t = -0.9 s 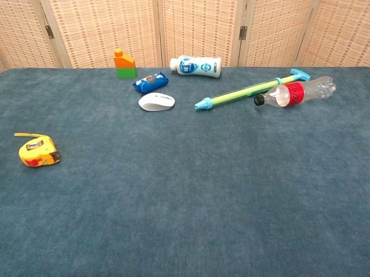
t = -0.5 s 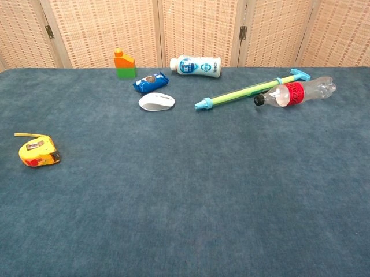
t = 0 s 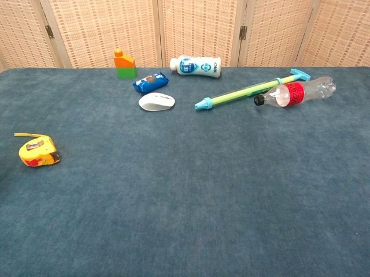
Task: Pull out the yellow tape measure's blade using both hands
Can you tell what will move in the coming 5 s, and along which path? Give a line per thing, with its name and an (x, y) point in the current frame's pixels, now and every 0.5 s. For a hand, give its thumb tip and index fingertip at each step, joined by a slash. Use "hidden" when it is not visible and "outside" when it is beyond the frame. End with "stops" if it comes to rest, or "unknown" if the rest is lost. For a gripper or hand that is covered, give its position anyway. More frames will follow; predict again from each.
yellow tape measure: (39, 151) (39, 151) (39, 151) (38, 151) (37, 156) (34, 157) (34, 157) (35, 156) (39, 149) (56, 136) (77, 104)
left robot hand: outside (34, 163)/(59, 113) (37, 165)/(61, 118) (34, 167)/(60, 126) (28, 172)/(54, 141) (21, 173)/(47, 141) (22, 171)/(45, 142) (21, 171)/(41, 143) (26, 164)/(43, 136) (44, 152)/(58, 123) (64, 122)/(77, 89)

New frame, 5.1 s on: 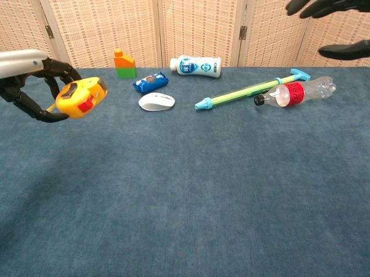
yellow tape measure: (82, 96) (112, 69) (125, 65) (131, 67) (132, 72) (131, 74) (132, 77) (132, 78) (129, 78) (127, 81) (137, 83)
left robot hand: (68, 115)/(81, 81) (98, 90)/(111, 51) (110, 88)/(123, 46) (115, 90)/(129, 48) (116, 93)/(131, 52) (116, 95)/(130, 55) (116, 98)/(131, 58) (116, 99)/(131, 59) (113, 99)/(127, 60) (97, 107)/(111, 70) (82, 117)/(95, 83)
right robot hand: (320, 51)/(288, 13) (230, 60)/(213, 45) (184, 56)/(171, 43) (163, 58)/(153, 46) (158, 65)/(151, 51) (161, 67)/(159, 57) (161, 68)/(164, 60) (161, 69)/(165, 62) (166, 65)/(171, 58) (196, 61)/(201, 53) (245, 48)/(249, 40)

